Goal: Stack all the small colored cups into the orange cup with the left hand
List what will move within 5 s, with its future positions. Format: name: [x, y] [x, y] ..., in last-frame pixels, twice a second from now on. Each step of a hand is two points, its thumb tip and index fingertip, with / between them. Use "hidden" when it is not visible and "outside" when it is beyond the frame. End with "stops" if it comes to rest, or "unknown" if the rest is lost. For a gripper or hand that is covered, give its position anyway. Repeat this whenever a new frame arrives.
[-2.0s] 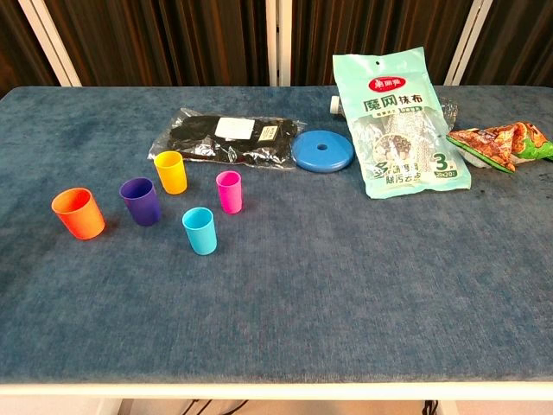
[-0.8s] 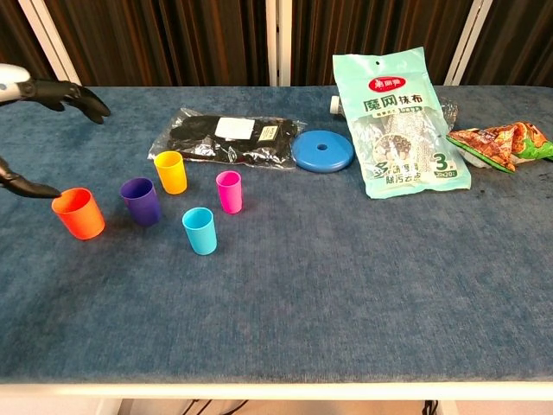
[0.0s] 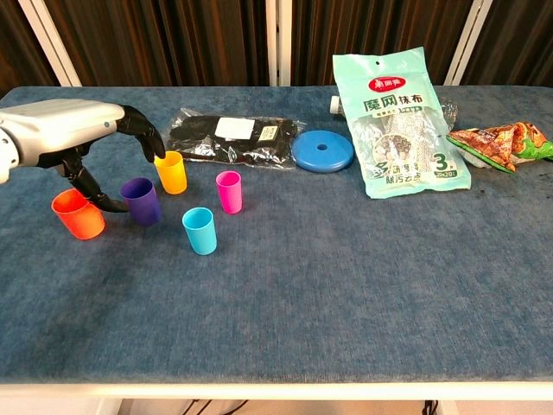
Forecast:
purple cup: [141, 201] [141, 201] [142, 200] [133, 166] [52, 169] [62, 188] [77, 213] stops
left robot hand: [126, 207]/[162, 156] [130, 213]/[156, 176] [134, 207]/[155, 177] [127, 175]/[143, 144] [45, 179]/[63, 144] [54, 193]/[73, 157] [62, 188]/[93, 143] [133, 164]/[161, 125] [165, 177]/[196, 138] [161, 181]/[182, 153] [165, 170]/[179, 145]

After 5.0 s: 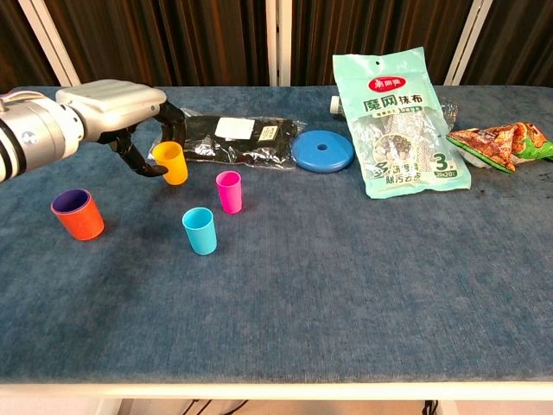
yellow cup: [170, 163] [105, 149] [56, 179] [73, 206] [76, 211] [76, 211] hidden hidden hidden [76, 211] [75, 211]
light blue cup: [200, 231] [200, 231] [200, 231] [200, 231] [200, 231] [200, 231] [200, 231] [199, 231] [197, 227] [169, 201] [86, 173]
left robot hand: [165, 170]/[179, 145] [97, 157]/[114, 129] [48, 188]/[65, 160] [49, 198]/[84, 151] [106, 196]/[146, 147] [167, 215]/[205, 169] [182, 241]/[219, 200] [191, 243]/[220, 209] [196, 238]/[217, 210] [169, 211]/[185, 184] [86, 183]/[99, 156]

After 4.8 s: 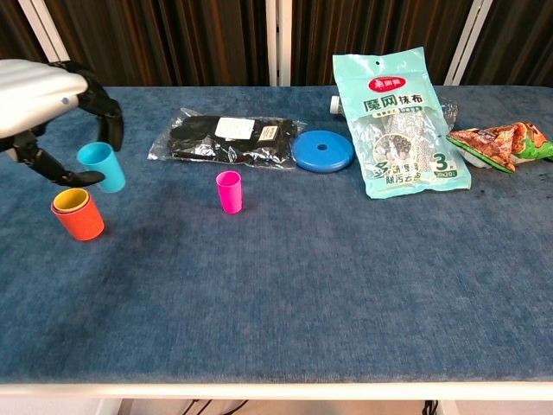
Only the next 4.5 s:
light blue cup: [102, 167] [61, 183] [71, 206] [76, 211] hidden hidden hidden [76, 211] stops
pink cup: [230, 192] [230, 192] [230, 192] [230, 192] [230, 192] [230, 192] [227, 193] [185, 160] [100, 164] [51, 182]
left robot hand: [102, 176]/[116, 149] [62, 193]/[75, 166] [73, 189]/[105, 137] [155, 197]/[190, 142] [207, 206]/[238, 160] [216, 203]/[238, 171] [218, 200]/[233, 176] [175, 168]/[188, 141] [89, 171]/[102, 144] [39, 190]/[53, 165]

